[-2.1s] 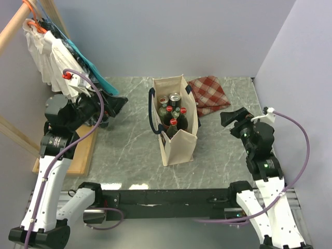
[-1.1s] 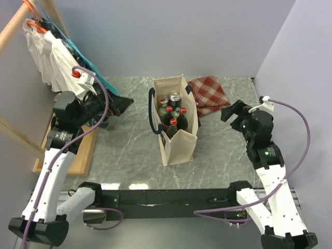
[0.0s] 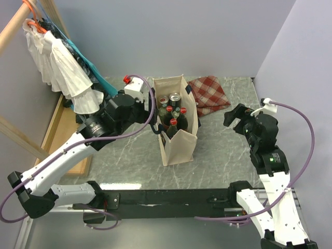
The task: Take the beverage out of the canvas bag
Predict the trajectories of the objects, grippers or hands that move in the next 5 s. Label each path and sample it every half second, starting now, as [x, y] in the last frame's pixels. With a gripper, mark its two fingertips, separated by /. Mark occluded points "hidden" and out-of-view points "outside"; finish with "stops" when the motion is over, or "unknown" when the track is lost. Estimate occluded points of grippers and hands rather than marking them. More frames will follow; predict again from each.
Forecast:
robot's left gripper: [139, 106]/[158, 110] [143, 106]/[161, 113] [147, 109]/[165, 117] [163, 115]/[181, 126] [165, 113]/[183, 124] [166, 115]/[181, 124] [168, 118]/[180, 125] [169, 120]/[179, 125] stops
robot's right gripper: [226, 113]/[244, 120] [224, 114]/[242, 120] [224, 114]/[242, 120] [223, 115]/[241, 120] [222, 115]/[240, 121] stops

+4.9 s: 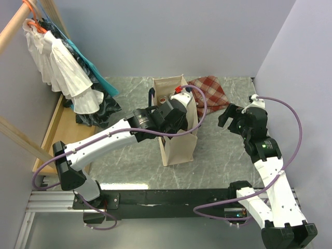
glass Coca-Cola bottle: [172, 133] [172, 133] [171, 133] [169, 131] [169, 130] [170, 129] [171, 126] [170, 121] [169, 117] [165, 112] [155, 108]
robot's left gripper: [171, 121]/[177, 124] [171, 121]/[177, 124] [171, 121]/[176, 124] [167, 121]/[173, 124] [168, 117]/[174, 121] [170, 112]/[176, 116] [170, 105]/[175, 108] [169, 95]/[175, 99] [167, 87]/[174, 91] [163, 84]/[170, 88] [149, 74]/[157, 78]

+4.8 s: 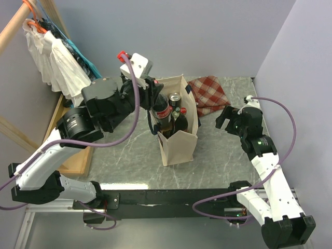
glass Coca-Cola bottle: [162, 109] [146, 107] [132, 106] [127, 104] [126, 100] [128, 99] [127, 97] [128, 94] [127, 94] stops
robot's left gripper: [156, 79]/[163, 83] [141, 71]/[148, 74] [126, 73]/[134, 75] [124, 76]/[132, 77] [117, 71]/[124, 72] [122, 73]/[128, 73] [118, 75]/[124, 75] [122, 71]/[127, 72] [122, 71]/[127, 71] [120, 72]/[125, 73] [119, 73]/[125, 73]

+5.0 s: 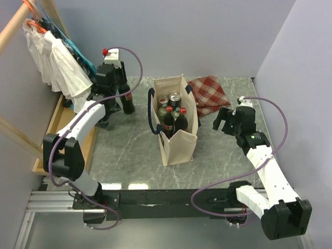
robot's left gripper: [118, 71]/[125, 71] [114, 60]/[122, 59] [105, 51]/[126, 52] [115, 56]/[134, 62] [121, 65]/[137, 70] [137, 71]/[154, 74] [161, 91]/[176, 99] [174, 101]/[191, 112] [176, 104]/[193, 115] [177, 106]/[193, 117] [177, 106]/[192, 115]
robot's right gripper: [215, 122]/[232, 127] [215, 122]/[232, 127] [217, 121]/[235, 126] [218, 121]/[236, 127] [220, 120]/[237, 126] [224, 116]/[240, 124] [220, 117]/[236, 124] [219, 118]/[235, 125] stops

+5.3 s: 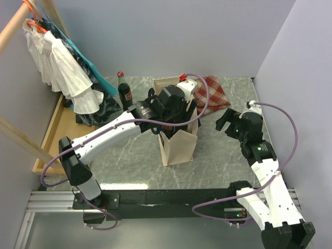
glass Coca-Cola bottle: [181, 123] [181, 123] [181, 123] [181, 123] [181, 123] [181, 123] [179, 123] [179, 123] [179, 122] [177, 120] [173, 118]
robot's left gripper: [178, 107]/[191, 115] [179, 108]/[193, 116] [180, 108]/[191, 115] [181, 109]/[188, 113] [183, 110]/[188, 113] [183, 110]/[188, 113] [180, 111]/[185, 114] [180, 107]/[186, 111] [181, 106]/[186, 110] [177, 100]/[182, 103] [172, 96]/[178, 99]

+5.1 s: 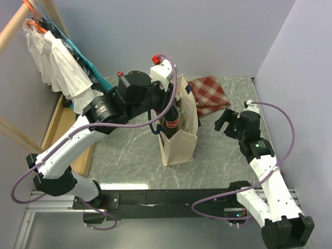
glass Coca-Cola bottle: [172, 118] [167, 115] [166, 113] [164, 111] [163, 109] [162, 107] [161, 105] [156, 104] [148, 103] [136, 101] [136, 102]
robot's left gripper: [171, 95]/[176, 98] [165, 91]/[171, 95] [162, 88]/[168, 92] [160, 84]/[166, 88] [157, 81]/[163, 85] [156, 80]/[163, 84] [156, 75]/[162, 79] [155, 73]/[162, 77] [140, 69]/[147, 73] [133, 68]/[141, 72] [133, 69]/[141, 72]
robot's right gripper: [217, 122]/[233, 128] [214, 123]/[228, 128] [212, 121]/[225, 123] [210, 121]/[224, 124] [207, 122]/[220, 123] [202, 125]/[213, 123] [197, 126]/[205, 124] [194, 127]/[199, 126] [197, 126]/[199, 126] stops

